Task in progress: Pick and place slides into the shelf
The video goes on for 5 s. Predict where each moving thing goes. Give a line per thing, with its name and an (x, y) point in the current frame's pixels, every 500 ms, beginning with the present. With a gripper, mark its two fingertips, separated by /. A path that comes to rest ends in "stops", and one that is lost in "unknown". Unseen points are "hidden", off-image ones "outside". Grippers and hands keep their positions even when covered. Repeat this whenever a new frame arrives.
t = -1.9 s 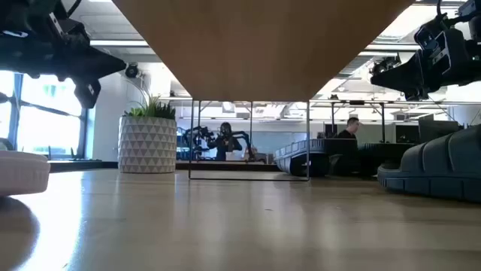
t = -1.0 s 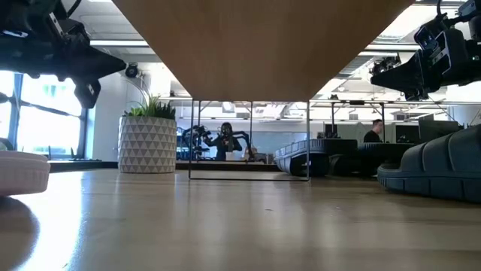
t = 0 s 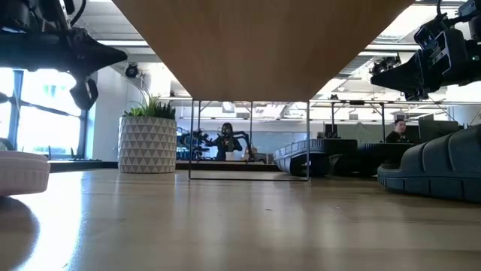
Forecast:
left gripper: (125, 54)/(126, 58) (125, 43)/(126, 47) (123, 43)/(125, 47) (123, 41)/(125, 45) (123, 41)/(125, 45) (123, 41)/(124, 45) (106, 29)/(107, 33) (80, 22)/(81, 27) outside outside outside
right gripper: (371, 78)/(371, 82) (371, 78)/(371, 82) (371, 78)/(371, 82) (377, 34)/(378, 38) outside outside outside (407, 8)/(416, 33) stops

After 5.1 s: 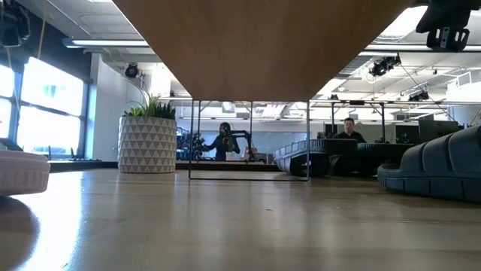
pink slide sandal: (23, 173) (23, 173) (23, 173) (23, 174) (30, 176) (43, 173) (50, 168) (53, 168) (57, 169) (61, 163) (67, 147)

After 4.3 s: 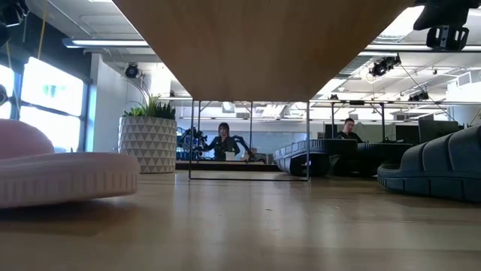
pink slide sandal: (59, 169) (65, 153) (70, 137) (75, 124) hidden hidden hidden hidden hidden hidden hidden
right gripper: (406, 6)/(413, 29) (405, 6)/(412, 30) (405, 7)/(411, 30) (404, 7)/(410, 31) (404, 6)/(409, 30) (403, 7)/(407, 27) (399, 11)/(403, 18) (398, 12)/(402, 16) stops

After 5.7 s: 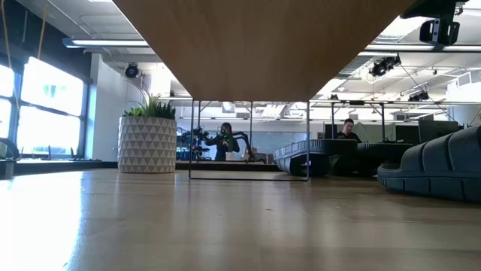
left gripper: outside outside outside (167, 9)/(168, 14) (170, 26)/(172, 31) (171, 37)/(173, 42) (169, 32)/(170, 44) (167, 24)/(167, 44) outside outside outside

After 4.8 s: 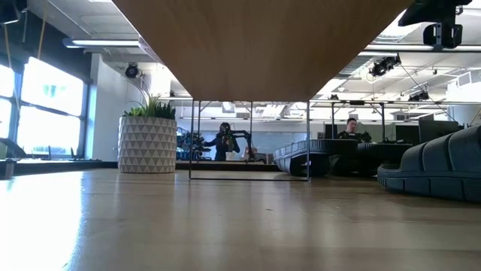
pink slide sandal: (159, 48) (159, 48) (159, 48) (159, 48) (159, 48) (159, 48) (159, 48) (161, 47) (163, 46) (165, 45) (168, 43)
pink slide sandal: hidden hidden hidden hidden hidden hidden hidden hidden hidden (3, 194) (14, 203)
wooden shelf with wire legs: (257, 53) (257, 53) (257, 53) (257, 53) (257, 53) (257, 53) (257, 53) (262, 53) (267, 53) (272, 53) (279, 53)

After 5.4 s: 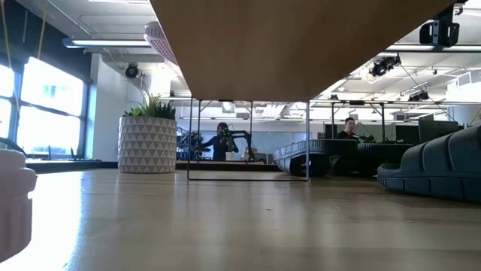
wooden shelf with wire legs: (279, 53) (279, 53) (281, 53) (282, 53) (282, 53) (282, 53) (283, 53) (283, 53) (282, 53) (276, 52) (269, 52)
right gripper: (394, 18)/(397, 22) (394, 18)/(397, 22) (393, 17)/(396, 21) (393, 17)/(396, 21) (393, 17)/(396, 21) (393, 17)/(396, 21) (390, 13)/(393, 20) (383, 8)/(386, 18) outside outside outside

